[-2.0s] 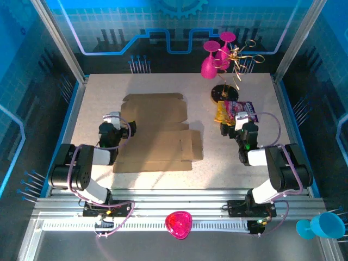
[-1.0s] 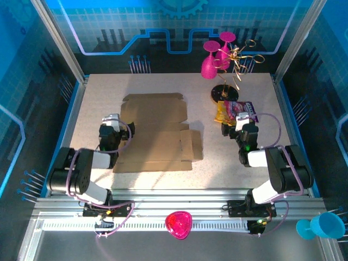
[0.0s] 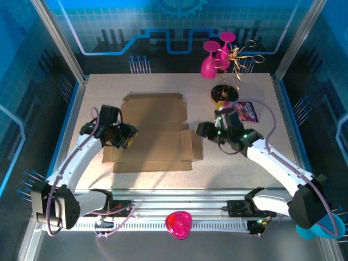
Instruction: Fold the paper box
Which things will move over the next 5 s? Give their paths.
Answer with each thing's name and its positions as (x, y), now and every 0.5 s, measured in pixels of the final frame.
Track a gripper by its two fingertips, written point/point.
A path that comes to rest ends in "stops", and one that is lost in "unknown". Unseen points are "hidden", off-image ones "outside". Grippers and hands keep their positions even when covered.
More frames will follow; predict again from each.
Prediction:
brown cardboard box: (153, 135) (158, 130) (158, 126) (157, 125) (157, 125) (156, 124) (156, 124) (156, 125) (156, 125) (156, 125) (157, 121)
robot's left gripper: (132, 140)/(137, 134) (140, 153)/(143, 149) (148, 146)/(151, 142) (146, 140)/(150, 135) (146, 146)/(150, 141) (147, 147)/(151, 142) (146, 146)/(151, 140) (130, 141)/(135, 134) (118, 155)/(122, 143) (116, 156)/(118, 145) (117, 147)/(118, 144)
robot's right gripper: (198, 129)/(207, 132) (196, 144)/(203, 151) (204, 143)/(209, 153) (201, 140)/(202, 147) (200, 140)/(203, 148) (196, 136)/(198, 143) (197, 135)/(197, 136) (201, 126)/(203, 130) (197, 131)/(200, 137) (195, 128)/(198, 134) (194, 126)/(197, 132)

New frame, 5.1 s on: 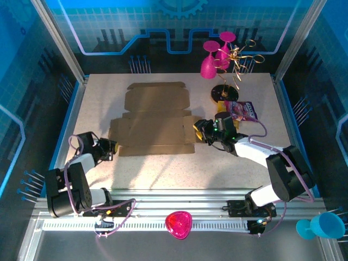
brown cardboard box: (157, 120) (159, 116) (159, 113) (158, 111) (159, 109) (160, 101) (161, 95) (166, 109) (169, 114) (170, 116) (172, 118)
robot's left gripper: (117, 145)/(117, 144) (119, 138)/(119, 138) (121, 127)/(121, 127) (120, 128)/(120, 128) (120, 132)/(120, 128) (108, 126)/(108, 114) (83, 98)/(85, 85) (101, 88)/(103, 76) (121, 94)/(125, 84) (130, 98)/(135, 89) (127, 97)/(133, 88)
robot's right gripper: (194, 126)/(197, 132) (193, 125)/(197, 135) (181, 135)/(185, 147) (171, 132)/(172, 138) (174, 127)/(174, 127) (171, 106)/(171, 106) (176, 74)/(176, 74) (175, 84)/(175, 84) (176, 86)/(176, 87) (177, 89)/(177, 89) (180, 90)/(180, 90)

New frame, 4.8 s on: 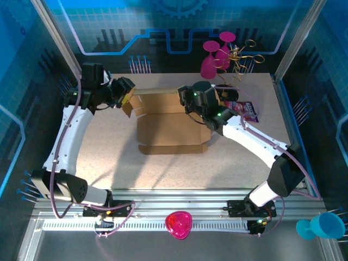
brown cardboard box: (171, 117) (172, 119) (169, 124) (164, 134) (169, 133) (174, 130) (174, 129) (175, 128) (175, 129) (177, 132) (175, 134)
robot's left gripper: (128, 97)/(134, 88) (133, 97)/(139, 88) (140, 96)/(140, 96) (138, 106)/(138, 106) (137, 107)/(138, 105) (105, 122)/(106, 118) (130, 127)/(130, 127) (139, 126)/(139, 125) (144, 129)/(145, 126) (141, 140)/(145, 133) (130, 148)/(136, 139)
robot's right gripper: (179, 91)/(179, 91) (180, 92)/(180, 92) (180, 96)/(180, 96) (178, 100)/(177, 108) (175, 106)/(175, 106) (183, 102)/(183, 102) (185, 99)/(185, 99) (185, 98)/(185, 98) (185, 96)/(185, 97) (185, 100)/(185, 100) (180, 102)/(180, 103)

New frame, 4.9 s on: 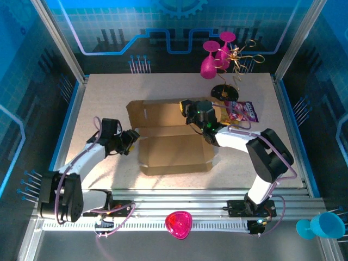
robot's left gripper: (133, 146)/(139, 138) (116, 145)/(120, 137) (114, 131)/(118, 127) (126, 129)/(133, 126) (133, 126)/(140, 125) (112, 124)/(119, 121) (128, 125)/(133, 120) (132, 128)/(137, 124) (137, 127)/(142, 123) (140, 129)/(146, 126) (142, 128)/(149, 126)
robot's right gripper: (181, 102)/(181, 103) (179, 103)/(179, 103) (180, 110)/(180, 110) (179, 109)/(179, 109) (179, 107)/(179, 107) stops

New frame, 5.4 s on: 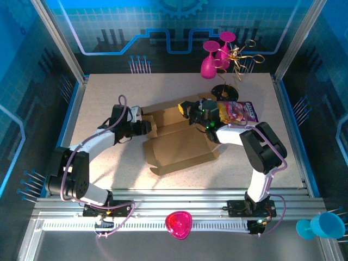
brown cardboard box: (179, 133) (179, 133) (179, 132) (179, 132) (179, 132) (179, 132) (178, 131) (173, 133) (165, 136) (167, 134) (169, 132)
robot's left gripper: (144, 128)/(151, 127) (143, 125)/(151, 124) (144, 122)/(150, 121) (145, 120)/(146, 120) (145, 120)/(146, 120) (145, 118)/(145, 118) (144, 118)/(145, 118) (130, 121)/(131, 121) (129, 119)/(129, 119) (131, 117)/(132, 117) (133, 115)/(133, 115)
robot's right gripper: (179, 105)/(179, 105) (179, 107)/(179, 107) (180, 106)/(180, 106) (180, 106)/(180, 106) (180, 106)/(180, 106) (180, 105)/(180, 105) (180, 106)/(180, 107) (188, 95)/(188, 103) (202, 89)/(204, 95) (201, 104)/(204, 109) (197, 116)/(203, 122)

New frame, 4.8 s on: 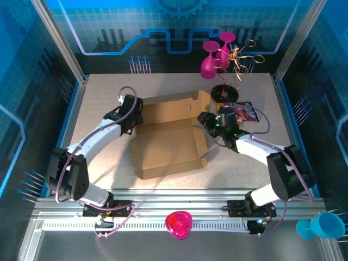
brown cardboard box: (169, 134) (170, 128) (171, 129) (173, 127) (172, 128) (172, 129) (172, 127) (172, 126) (173, 127) stops
robot's left gripper: (132, 117)/(133, 117) (133, 114)/(133, 114) (134, 113)/(135, 113) (135, 111)/(136, 111) (135, 112)/(136, 112) (136, 113)/(137, 113) (136, 113)/(137, 113) (135, 110)/(136, 110) (143, 111)/(143, 111) stops
robot's right gripper: (199, 117)/(203, 123) (196, 111)/(200, 115) (196, 108)/(201, 113) (200, 109)/(205, 115) (193, 102)/(198, 106) (187, 107)/(190, 110) (185, 107)/(190, 111) (223, 79)/(227, 82) (216, 88)/(217, 89) (210, 90)/(210, 90) (203, 97)/(207, 96)

